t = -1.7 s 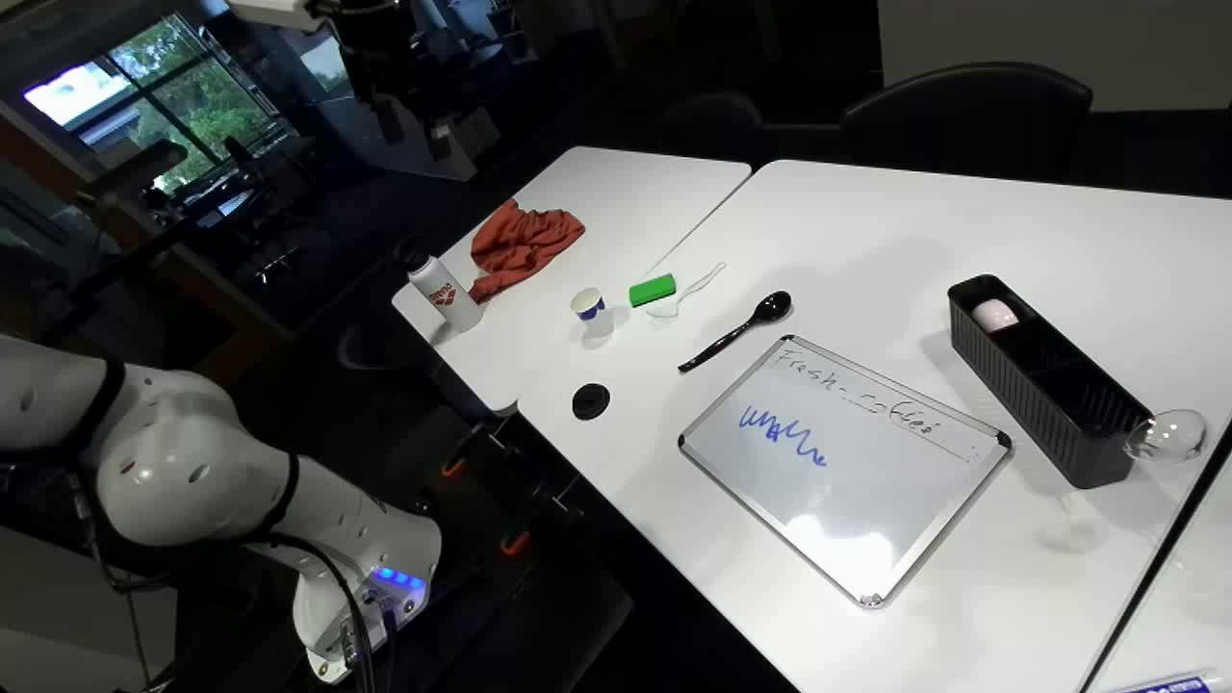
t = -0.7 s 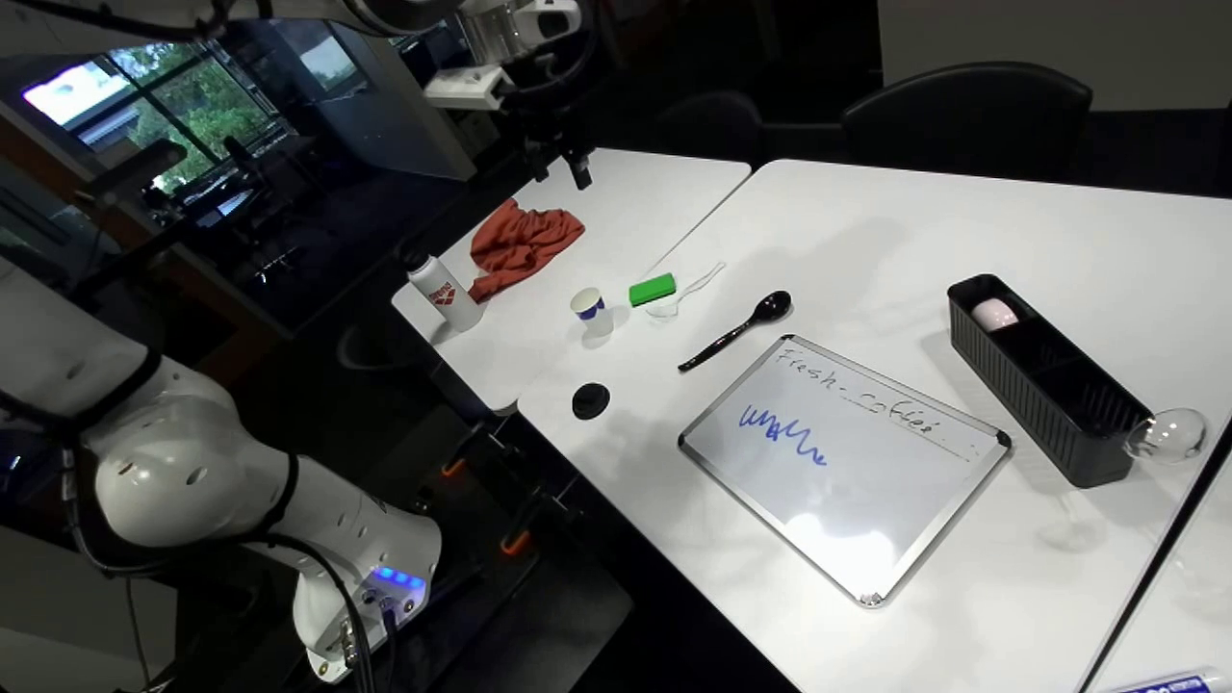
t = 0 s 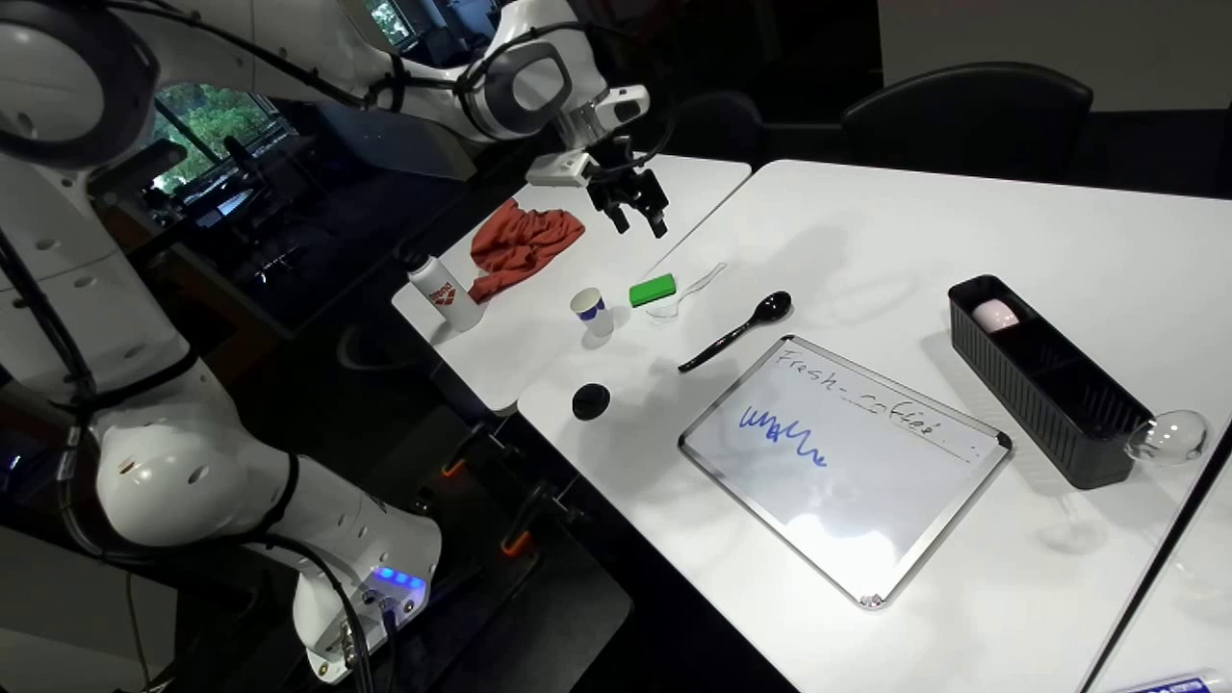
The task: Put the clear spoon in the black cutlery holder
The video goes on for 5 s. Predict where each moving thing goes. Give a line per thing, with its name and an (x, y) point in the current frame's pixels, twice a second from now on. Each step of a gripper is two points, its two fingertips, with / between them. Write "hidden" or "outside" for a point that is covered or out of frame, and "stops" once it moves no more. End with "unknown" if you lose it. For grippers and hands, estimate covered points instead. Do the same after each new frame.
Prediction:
clear plastic spoon: (685, 293) (685, 293) (685, 293) (685, 293) (685, 293) (685, 293) (687, 294) (690, 293) (695, 272) (703, 240) (706, 226)
gripper: (662, 233)/(627, 230) (674, 240)/(640, 233) (693, 278)/(659, 268) (704, 285)/(670, 275) (706, 292)/(672, 284) (706, 295)/(673, 288) (708, 296)/(682, 291) (704, 293)/(695, 292) (707, 269)/(698, 268) (719, 235)/(708, 239) (731, 223)/(719, 231)

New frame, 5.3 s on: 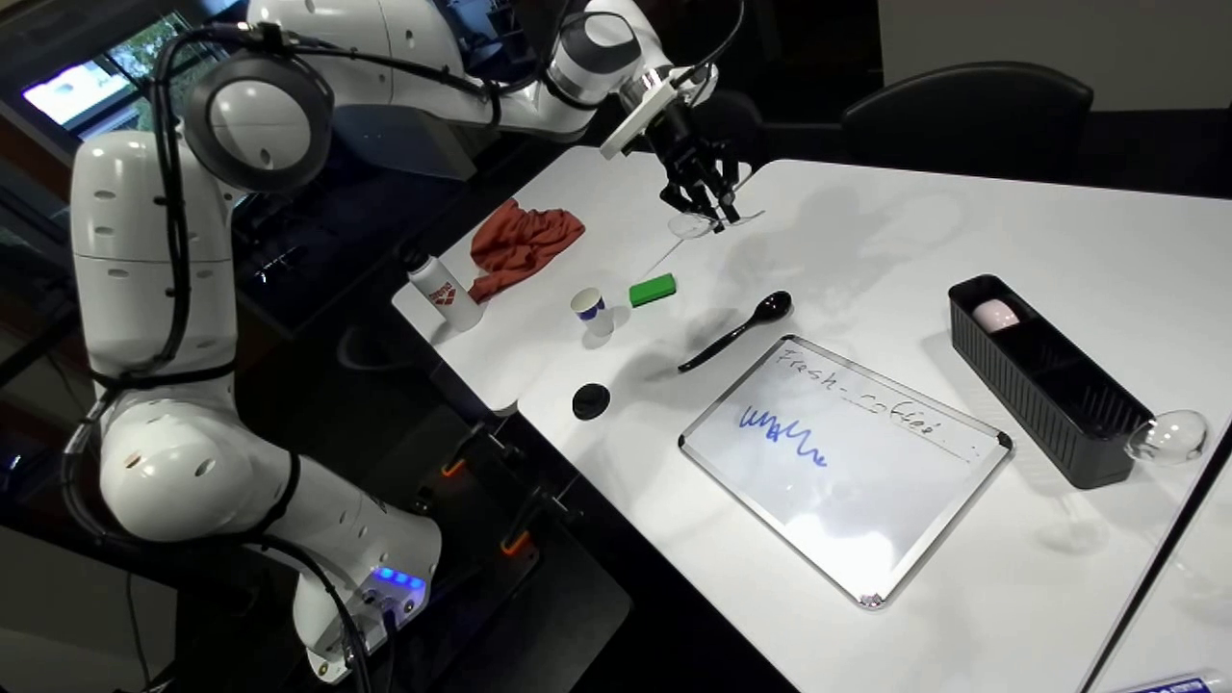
clear plastic spoon: (710, 225) (832, 197) (953, 169) (988, 192) (1022, 216) (1075, 228) (1087, 235) (1095, 251) (1089, 294) (1084, 336) (1083, 350)
gripper: (736, 221)/(723, 230) (826, 193)/(810, 209) (972, 186)/(953, 207) (994, 204)/(974, 224) (1030, 240)/(1012, 257) (1074, 244)/(1066, 258) (1080, 247)/(1080, 261) (1085, 265)/(1086, 278) (1064, 303)/(1065, 315) (1050, 318)/(1051, 340) (1038, 281)/(1034, 328)

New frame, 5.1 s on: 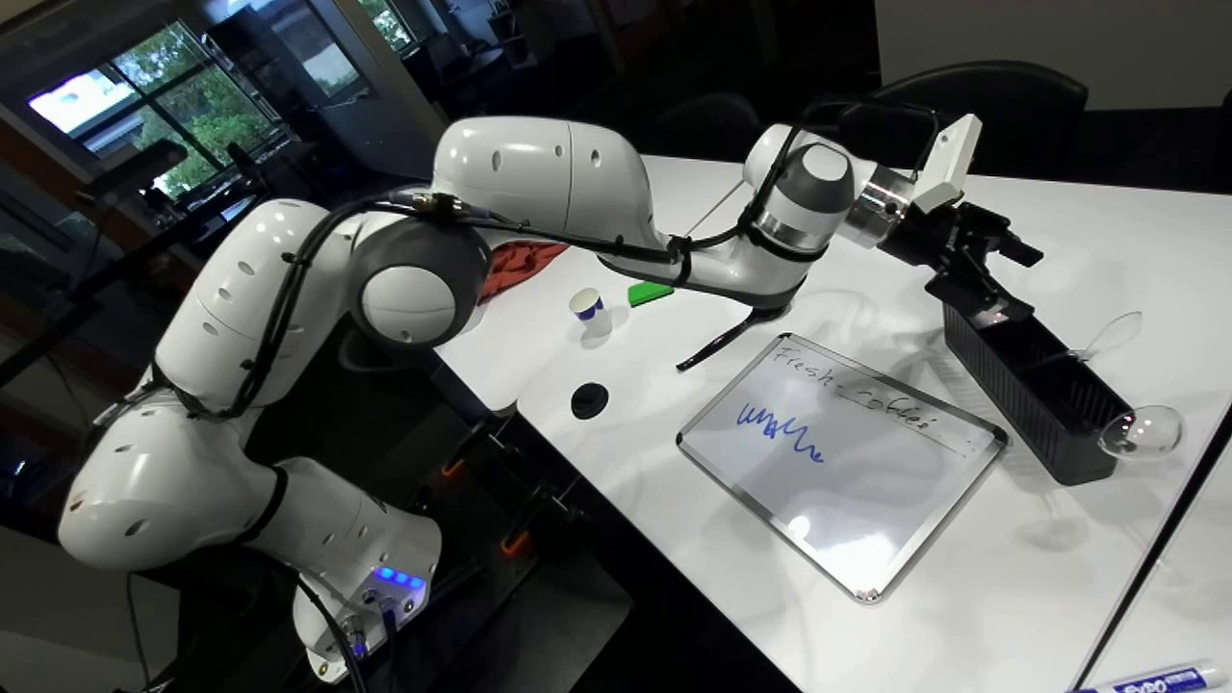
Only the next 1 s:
gripper: (1036, 262)/(1029, 312) (993, 198)/(947, 248) (920, 125)/(861, 182)

